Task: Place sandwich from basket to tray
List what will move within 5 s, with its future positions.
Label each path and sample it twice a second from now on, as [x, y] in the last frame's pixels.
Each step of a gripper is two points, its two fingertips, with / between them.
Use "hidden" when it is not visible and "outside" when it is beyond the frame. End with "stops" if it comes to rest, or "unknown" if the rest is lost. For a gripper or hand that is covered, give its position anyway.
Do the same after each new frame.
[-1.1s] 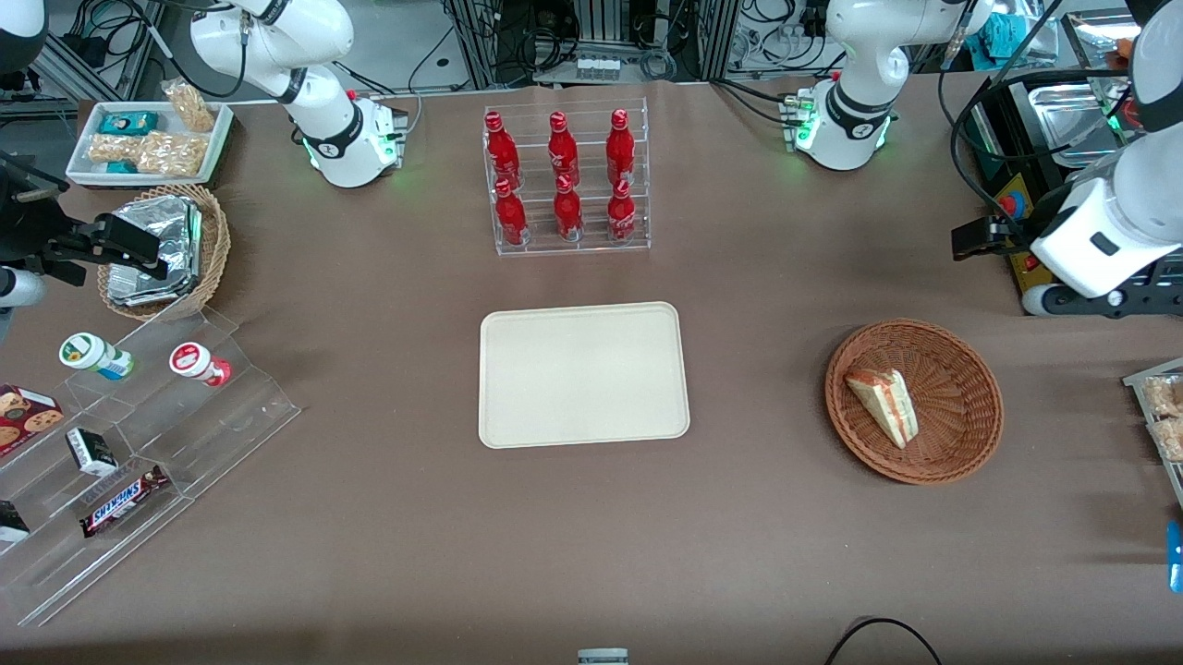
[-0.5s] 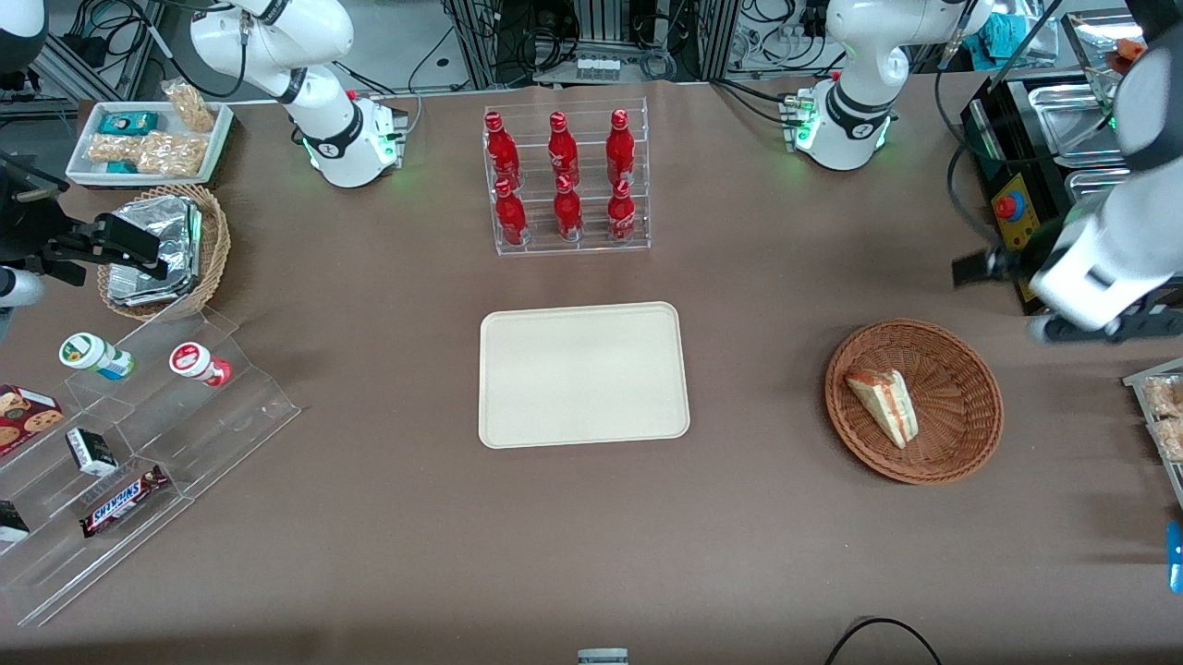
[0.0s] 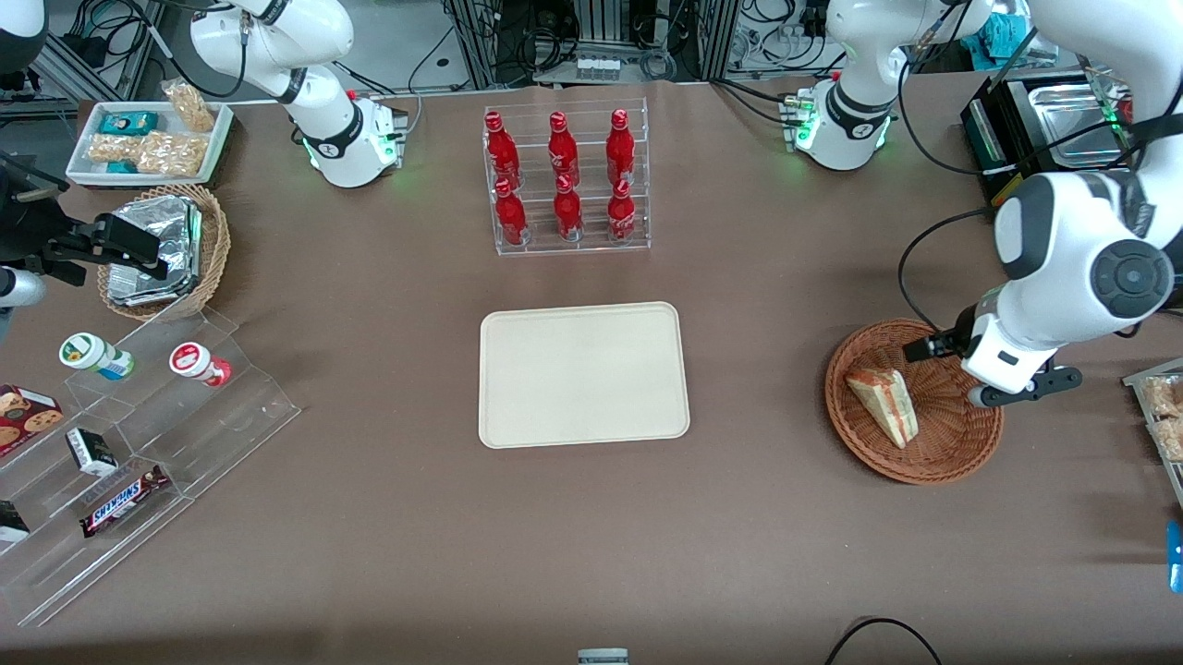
wrapped triangular sandwich: [885, 405] [885, 405] [885, 405] [886, 400] [853, 389] [726, 391] [621, 395] [592, 386] [574, 374] stops
gripper: [912, 356]/[967, 341] [893, 395]/[925, 357] [878, 405]/[907, 368] [862, 398]/[884, 376] [868, 363]/[880, 359] [723, 358]/[732, 358] [617, 366]/[625, 366] [574, 355]/[582, 354] [564, 348]/[579, 346] [546, 342]/[594, 335] [625, 328]/[680, 311]

